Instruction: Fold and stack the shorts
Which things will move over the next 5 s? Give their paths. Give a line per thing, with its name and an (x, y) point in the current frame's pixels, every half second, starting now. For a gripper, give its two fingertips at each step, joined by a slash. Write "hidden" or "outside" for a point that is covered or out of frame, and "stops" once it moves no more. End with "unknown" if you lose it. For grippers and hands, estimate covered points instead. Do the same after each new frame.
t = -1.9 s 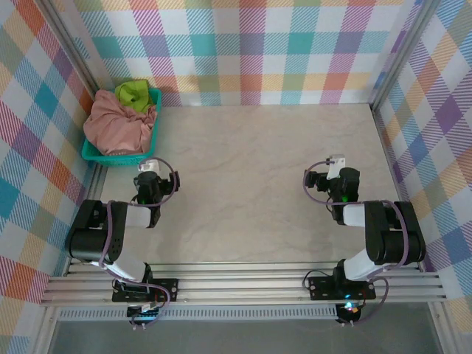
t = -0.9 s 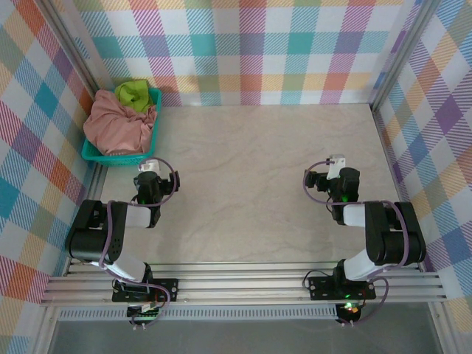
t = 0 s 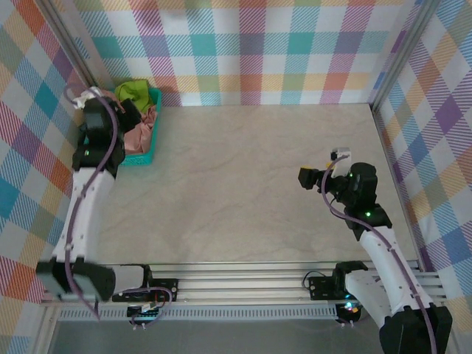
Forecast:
pink shorts: (119, 126) (119, 126) (119, 126) (123, 122) (127, 117) (128, 131) (128, 133) (127, 133) (125, 130) (131, 123) (151, 111)
lime green shorts: (133, 97) (133, 97) (133, 97) (133, 97) hidden (124, 115) (122, 117) (121, 120) (120, 122) (120, 123) (120, 128)
robot's left gripper: (96, 122)/(124, 106) (116, 140)/(134, 133) (123, 137)/(126, 136) (118, 119)/(118, 119) (100, 88)/(100, 88) (110, 110)/(127, 102) (121, 152)/(142, 140) (130, 162)/(145, 154) (137, 151)/(138, 151) (115, 91)/(116, 91) (109, 42)/(109, 41)
robot's right gripper: (302, 168)/(325, 165) (292, 173)/(314, 169) (291, 175)/(312, 171) (290, 174)/(312, 171) (289, 175)/(311, 171) (287, 178)/(309, 174) (287, 180)/(308, 177) stops

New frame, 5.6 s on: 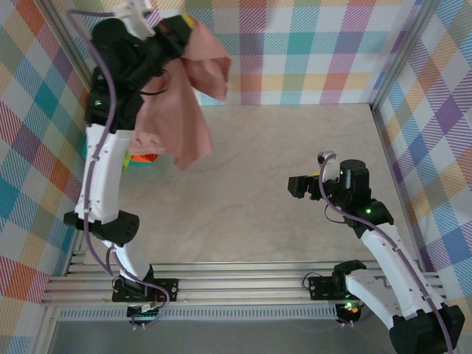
pink shorts: (176, 96) (241, 130) (274, 155) (274, 155) (274, 155) (274, 155) (280, 157) (270, 154) (262, 153) stops
robot's left gripper: (189, 19)/(189, 19) (265, 70)/(265, 70) (210, 116)/(231, 108) (262, 142)/(283, 145) (277, 135)/(296, 140) (279, 144)/(289, 147) (286, 128)/(287, 129) (245, 89)/(253, 86) (262, 123)/(284, 129) (293, 156)/(311, 169) (294, 165)/(308, 177)
robot's right gripper: (289, 179)/(311, 175) (298, 173)/(323, 168) (297, 176)/(322, 173) (311, 170)/(334, 177) (311, 174)/(330, 185) (311, 174)/(330, 185) (310, 176)/(329, 187) (312, 177)/(332, 185) (312, 179)/(333, 188) (342, 174)/(353, 194) (345, 172)/(350, 194)

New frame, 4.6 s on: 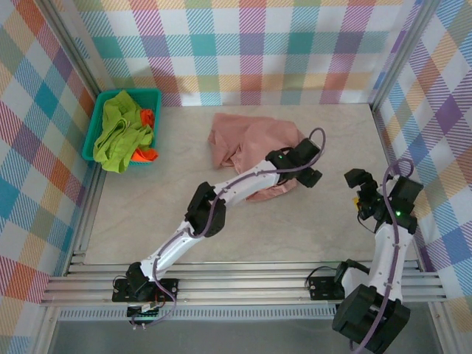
pink shorts: (260, 153) (260, 153) (260, 153) (255, 159) (250, 164) (246, 168) (246, 168) (244, 168) (239, 168) (233, 168) (233, 168)
robot's left gripper: (296, 162)/(314, 175) (293, 165)/(305, 175) (301, 164)/(302, 164) (281, 120)/(281, 120) (192, 158)/(205, 158) (192, 158)/(213, 155) (210, 170)/(222, 171) (208, 163)/(208, 163) (177, 156)/(177, 156) (179, 161)/(179, 161) (179, 164)/(179, 164)
robot's right gripper: (346, 175)/(354, 197) (345, 172)/(350, 193) (344, 173)/(349, 194) (343, 172)/(347, 193) (312, 173)/(325, 188) (299, 177)/(318, 187) (301, 178)/(321, 188) (302, 173)/(323, 184) (307, 155)/(317, 176) (300, 154)/(302, 174) (292, 165)/(293, 182)

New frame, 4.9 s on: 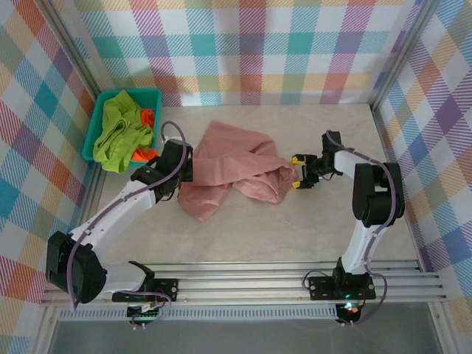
pink shorts: (233, 168) (233, 168) (234, 164) (234, 139) (243, 162) (239, 142) (228, 107) (231, 136) (233, 166) (232, 176) (232, 180)
robot's left gripper: (179, 164)/(179, 164) (179, 165)/(180, 165) (173, 146)/(173, 146) (151, 99)/(151, 99) (152, 100)/(152, 100) (189, 112)/(189, 112) (166, 38)/(166, 38) (165, 127)/(165, 127) (151, 161)/(151, 161) (150, 169)/(150, 169) (152, 175)/(152, 174)
robot's right gripper: (292, 165)/(294, 183) (290, 171)/(290, 176) (302, 150)/(303, 150) (323, 115)/(324, 116) (320, 112)/(321, 112) (276, 113)/(276, 113) (300, 51)/(300, 51) (301, 128)/(302, 128) (287, 195)/(291, 196) (293, 175)/(305, 183) (287, 176)/(294, 186)

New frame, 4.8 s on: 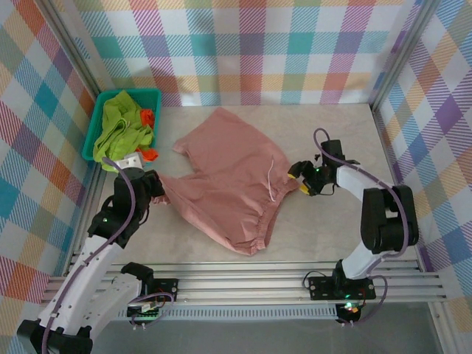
pink shorts: (231, 182) (233, 177) (235, 172) (234, 175) (233, 178) (234, 184) (236, 187) (236, 187) (239, 186) (243, 184) (248, 181)
robot's left gripper: (151, 172)/(151, 172) (153, 175)/(153, 175) (162, 181)/(163, 181) (189, 197)/(195, 197) (148, 187)/(172, 176) (167, 189)/(187, 176) (179, 192)/(199, 180) (177, 188)/(198, 177) (175, 185)/(194, 173) (178, 212)/(199, 197) (177, 246)/(195, 230)
robot's right gripper: (289, 175)/(299, 187) (289, 177)/(294, 185) (299, 156)/(306, 164) (297, 142)/(309, 151) (229, 203)/(248, 202) (250, 226)/(270, 228) (263, 223)/(284, 227) (276, 169)/(296, 179) (282, 146)/(300, 158) (287, 133)/(304, 146) (302, 145)/(321, 157)

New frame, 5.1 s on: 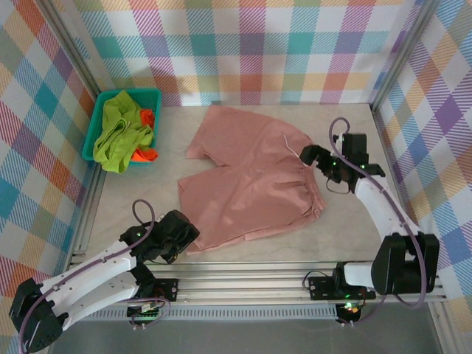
pink shorts: (249, 181) (249, 181) (249, 180) (249, 178) (249, 177) (247, 174) (242, 166) (243, 166) (246, 169) (249, 173) (251, 173)
robot's left gripper: (178, 250)/(194, 234) (187, 255)/(197, 242) (191, 248)/(192, 246) (191, 228)/(191, 228) (189, 228)/(189, 228) (188, 218)/(188, 218) (157, 181)/(157, 180) (164, 141)/(164, 141) (186, 127)/(186, 127) (198, 118)/(204, 115) (193, 128)/(213, 113)
robot's right gripper: (303, 155)/(323, 167) (306, 178)/(326, 190) (306, 190)/(326, 203) (315, 206)/(328, 220) (317, 199)/(327, 209) (322, 200)/(323, 200) (327, 183)/(328, 184) (329, 183)/(330, 184) (327, 180)/(327, 180) (328, 158)/(335, 168) (307, 134)/(321, 153)

